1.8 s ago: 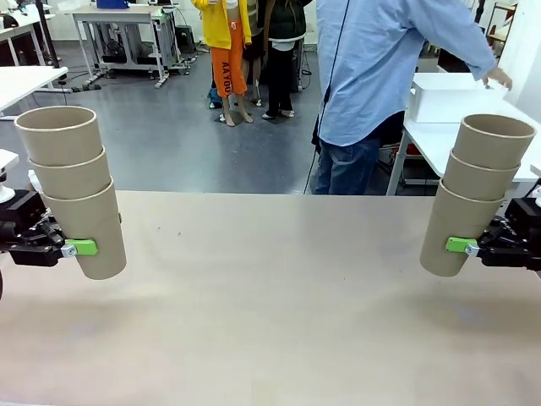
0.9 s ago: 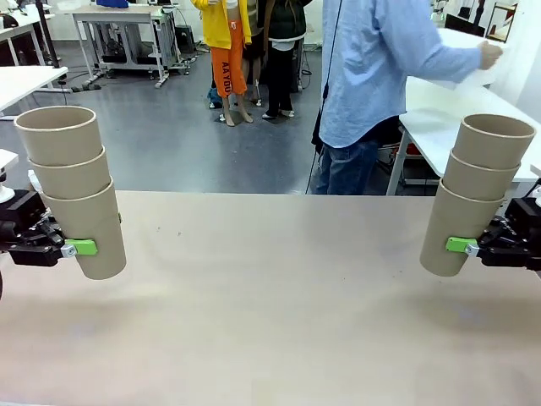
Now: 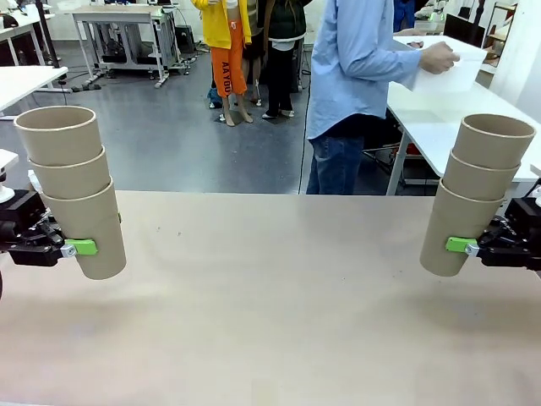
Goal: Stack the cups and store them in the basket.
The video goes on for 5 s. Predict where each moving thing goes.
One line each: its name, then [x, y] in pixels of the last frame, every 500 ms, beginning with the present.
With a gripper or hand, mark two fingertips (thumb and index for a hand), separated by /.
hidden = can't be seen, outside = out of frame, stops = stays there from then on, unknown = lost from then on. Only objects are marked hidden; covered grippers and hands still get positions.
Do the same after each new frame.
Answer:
white plastic basket: [438, 65] [435, 66] [410, 87] [345, 108] [300, 127] [280, 151] [280, 188] [282, 228] [286, 242] [285, 240] [280, 240]
hand on the left: [451, 49]/[459, 58] [440, 46]/[442, 60] [384, 69]/[392, 80] [286, 85]/[288, 98] [227, 96]/[223, 109] [204, 112]/[195, 125] [193, 140]/[180, 157] [181, 169]/[168, 189] [178, 181]/[165, 202] [177, 182]/[164, 202] [173, 183]/[162, 203]
hand on the right: [419, 33]/[425, 35] [431, 34]/[441, 35] [429, 50]/[445, 52] [398, 70]/[408, 72] [371, 93]/[379, 100] [361, 119]/[369, 131] [374, 146]/[383, 158] [382, 175]/[393, 193] [386, 177]/[399, 200] [385, 172]/[398, 197] [381, 175]/[393, 201]

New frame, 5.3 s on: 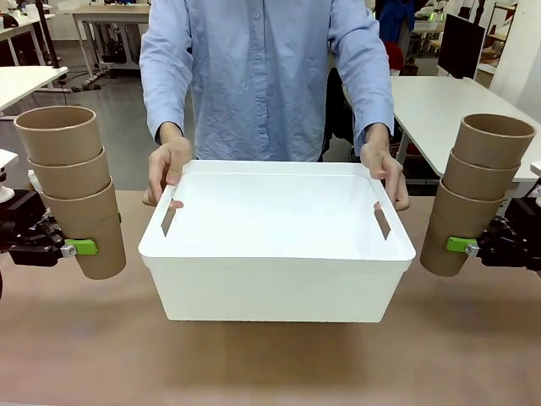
stack of three beige cups: [473, 194] [473, 194] [473, 194] [469, 162] [404, 142] [322, 165] [289, 197] [277, 222] [265, 246] [269, 261] [281, 271]
hand on the left: [172, 184]/[161, 203] [182, 180]/[170, 200] [190, 157]/[178, 178] [196, 150]/[185, 172] [200, 147]/[188, 170] [199, 147]/[187, 170] [197, 150]/[186, 174] [196, 154]/[185, 178] [195, 158]/[183, 183] [190, 161]/[179, 185] [190, 163]/[179, 187]
hand on the right: [378, 177]/[391, 203] [389, 203]/[398, 220] [385, 221]/[394, 236] [387, 226]/[394, 241] [386, 226]/[395, 242] [384, 226]/[393, 243] [382, 229]/[391, 245] [380, 232]/[389, 248] [378, 235]/[387, 252] stops
robot's right gripper: [429, 218]/[446, 241] [429, 218]/[446, 241] [429, 218]/[445, 242] [436, 196]/[452, 218] [392, 173]/[400, 197] [322, 203]/[319, 236] [325, 206]/[322, 239] [306, 231]/[300, 260] [288, 262]/[282, 291] [282, 266]/[278, 298] [294, 232]/[288, 266]

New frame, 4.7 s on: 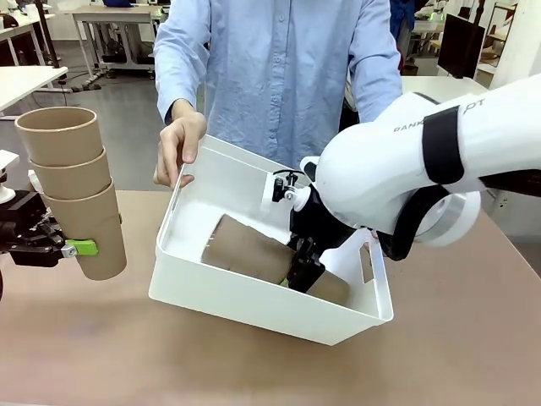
stack of three beige cups: [76, 192] [76, 192] [76, 192] [76, 192] [76, 192] [76, 192] [76, 192] [76, 192] [75, 180] [122, 131] [210, 121]
stack of three beige cups: [275, 264] [285, 275] [292, 282] [294, 278] [298, 273] [302, 268] [308, 264] [298, 266] [274, 273] [262, 276] [260, 277]
white plastic basket: [267, 244] [274, 243] [281, 243] [282, 240] [283, 237] [284, 235] [287, 230] [291, 230] [290, 232] [286, 235] [285, 236]
hand on the left: [188, 162]/[176, 186] [192, 163]/[181, 188] [196, 165]/[184, 189] [192, 162]/[180, 186] [187, 168]/[175, 190] [181, 174]/[169, 195] [176, 186]/[167, 206] [176, 201]/[169, 221] [175, 208]/[168, 228] [172, 210]/[165, 229] [169, 210]/[161, 230]
hand on the right: [372, 238]/[381, 254] [382, 235]/[390, 249] [388, 231]/[396, 245] [390, 223]/[396, 239] [393, 208]/[401, 226] [395, 194]/[405, 213] [394, 174]/[406, 193] [391, 159]/[402, 179] [387, 158]/[399, 178] [385, 161]/[397, 182] [385, 161]/[397, 183]
robot's left gripper: [97, 249]/[120, 219] [97, 249]/[120, 219] [97, 249]/[120, 219] [97, 249]/[120, 219] [97, 249]/[120, 219] [97, 249]/[120, 219] [97, 249]/[120, 219] [97, 249]/[120, 219] [95, 245]/[119, 216] [114, 191]/[136, 166] [208, 178]/[213, 154]
robot's right gripper: [285, 257]/[279, 291] [313, 208]/[308, 241] [396, 165]/[402, 192] [436, 171]/[447, 196] stops

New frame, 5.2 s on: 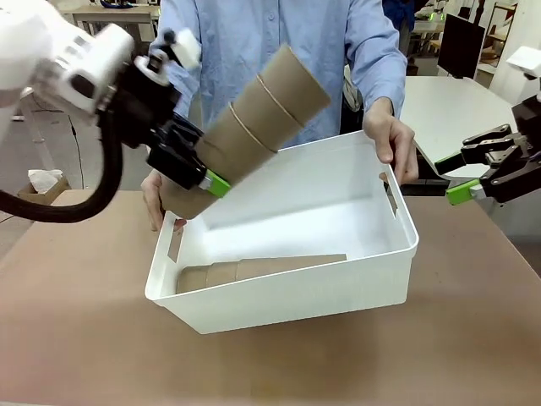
stack of three beige cups: [247, 133] [283, 176] [290, 198] [289, 211] [281, 220] [272, 228] [271, 228] [268, 228] stops
stack of three beige cups: [260, 277] [259, 276] [261, 274] [262, 273] [264, 270] [260, 265] [260, 265] [257, 262] [253, 259] stops
hand on the left: [168, 210]/[160, 229] [168, 208]/[160, 228] [170, 207]/[162, 226] [172, 206]/[166, 226] [175, 202]/[168, 223] [172, 197]/[166, 217] [173, 194]/[166, 214] [173, 184]/[166, 205] [173, 172]/[165, 192] stops
hand on the right: [385, 161]/[397, 183] [385, 161]/[397, 182] [386, 160]/[398, 182] [384, 162]/[397, 183] [386, 161]/[398, 181] [386, 154]/[398, 172] [388, 156]/[401, 174] [391, 164]/[403, 182] [392, 175]/[405, 193] stops
robot's left gripper: [228, 193]/[229, 168] [261, 225]/[260, 197] [267, 239]/[264, 210] [269, 249]/[265, 218] [269, 241]/[265, 209] [211, 170]/[217, 146] [43, 122]/[75, 103] [17, 172]/[54, 147] [21, 178]/[57, 151] stops

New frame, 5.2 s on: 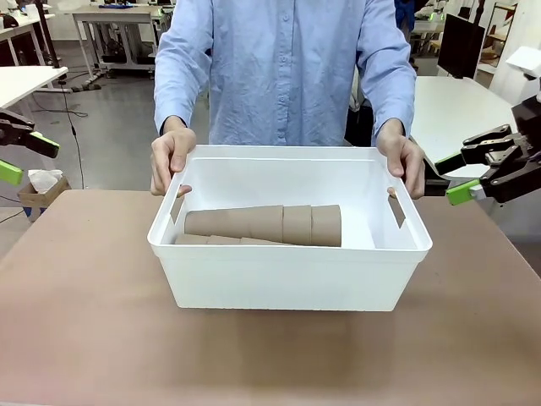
stack of three beige cups: [266, 226] [266, 216] [265, 180] [270, 144] [260, 135] [249, 127] [255, 124] [260, 121] [328, 99] [382, 76] hidden
stack of three beige cups: [254, 258] [254, 246] hidden hidden hidden hidden hidden hidden hidden hidden hidden
white plastic basket: [288, 227] [288, 217] [285, 180] [282, 146] [272, 142] [263, 137] [274, 133] [286, 129] [350, 107] [401, 82] [428, 71]
hand on the left: [177, 170]/[168, 190] [178, 161]/[170, 180] [187, 128]/[180, 145] [200, 100]/[194, 113] [194, 99]/[190, 112] [188, 98]/[184, 110] [194, 98]/[193, 110] [200, 98]/[201, 111] [289, 84]/[297, 95] [375, 67]/[385, 75] [420, 56]/[433, 63]
hand on the right: [396, 175]/[408, 193] [395, 164]/[407, 182] [382, 132]/[393, 148] [364, 106]/[374, 118] [349, 102]/[358, 115] [336, 97]/[344, 110] [336, 88]/[345, 97] [337, 79]/[347, 84] [378, 60]/[387, 63] [405, 40]/[415, 41] [408, 34]/[417, 36]

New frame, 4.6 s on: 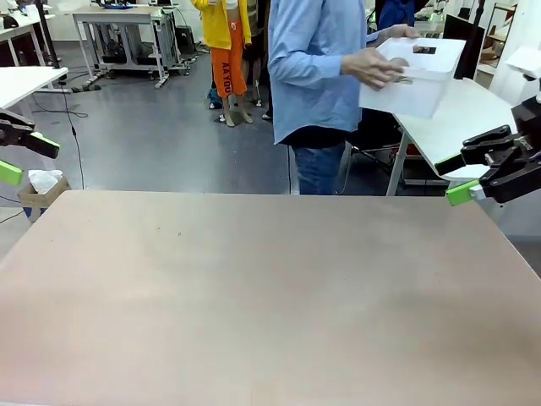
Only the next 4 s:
white plastic basket: [410, 76] [433, 69] [454, 90] [467, 104] stops
hand on the left: [392, 63]/[402, 70] [427, 54]/[440, 62] [459, 77]/[471, 85] [477, 95]/[487, 103] [472, 104]/[479, 113] [394, 137]/[395, 150] [356, 155]/[353, 169] [349, 155]/[345, 168] [344, 159]/[339, 171]
hand on the right: [409, 36]/[419, 37] [407, 34]/[416, 36] [424, 57]/[432, 58] [430, 72]/[438, 72] [422, 75]/[429, 74] outside outside outside outside

